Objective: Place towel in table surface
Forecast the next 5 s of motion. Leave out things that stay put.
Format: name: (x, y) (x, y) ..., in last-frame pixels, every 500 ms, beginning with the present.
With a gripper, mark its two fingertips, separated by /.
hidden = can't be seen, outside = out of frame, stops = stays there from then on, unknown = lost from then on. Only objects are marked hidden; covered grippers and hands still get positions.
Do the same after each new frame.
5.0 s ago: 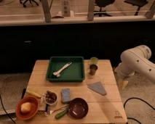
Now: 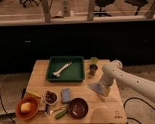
robot's right gripper: (106, 97)/(101, 83) (106, 96)/(101, 83) (104, 93)/(101, 86) (104, 90)/(104, 89) (105, 92)/(103, 89) (105, 94)/(103, 89) (105, 95)/(102, 90) (105, 96)/(101, 90) (106, 99)/(98, 85) (104, 98)/(97, 83) (103, 97)/(95, 84)

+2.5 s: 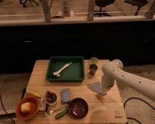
grey folded towel: (98, 88) (98, 88) (98, 88) (98, 88) (98, 88) (98, 88) (98, 88) (99, 91) (101, 93) stops
robot's right gripper: (105, 94)/(103, 89) (105, 95)/(102, 90) (105, 96)/(101, 90) (106, 99)/(98, 85) (104, 98)/(97, 83) (103, 97)/(95, 84) (102, 96)/(96, 86) (100, 92)/(98, 90) (100, 91)/(99, 91) (101, 93)/(98, 88) (104, 97)/(96, 84)

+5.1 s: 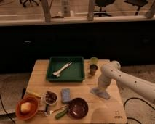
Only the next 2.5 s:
grey folded towel: (101, 93) (101, 92) (100, 92) (100, 91) (99, 90) (97, 88)
robot's right gripper: (104, 97)/(96, 83) (104, 97)/(96, 84) (104, 97)/(97, 85) (102, 94)/(99, 89) (101, 91)/(100, 90) (99, 88)/(99, 87)

